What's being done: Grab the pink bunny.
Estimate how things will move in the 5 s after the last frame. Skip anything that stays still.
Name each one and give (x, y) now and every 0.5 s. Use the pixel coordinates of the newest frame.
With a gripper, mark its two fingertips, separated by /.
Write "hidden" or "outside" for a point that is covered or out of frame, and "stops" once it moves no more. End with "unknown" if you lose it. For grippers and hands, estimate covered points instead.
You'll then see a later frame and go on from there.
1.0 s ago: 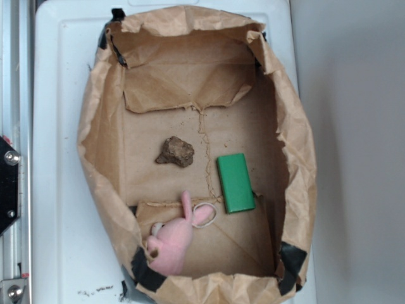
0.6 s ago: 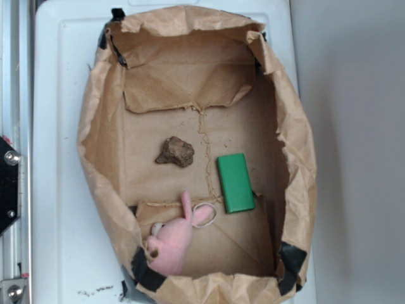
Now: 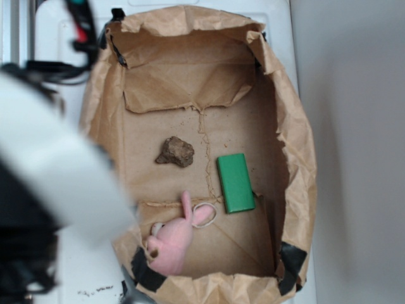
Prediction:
black robot gripper: outside (144, 135)/(144, 198) (181, 127)/(181, 188) (196, 123)/(196, 184) (219, 113)/(217, 172) (244, 103)/(235, 158) (214, 127)/(193, 174) (210, 152)/(177, 188) (206, 177)/(161, 203) (206, 211)/(159, 214) (209, 237)/(165, 222)

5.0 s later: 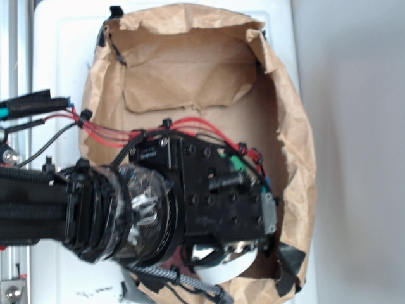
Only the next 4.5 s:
pink plush bunny: (173, 242) (173, 242) (171, 243) (170, 243) (170, 243) hidden (190, 235) (224, 203) (218, 155) (212, 147)
black robot gripper: (209, 237)/(165, 222) (197, 242)/(154, 222) (192, 240)/(156, 223) (188, 238)/(158, 224) (181, 236)/(160, 225) (178, 231)/(157, 222) (189, 209)/(169, 209) (214, 173)/(198, 187) (206, 134)/(198, 157) (197, 132)/(195, 156)

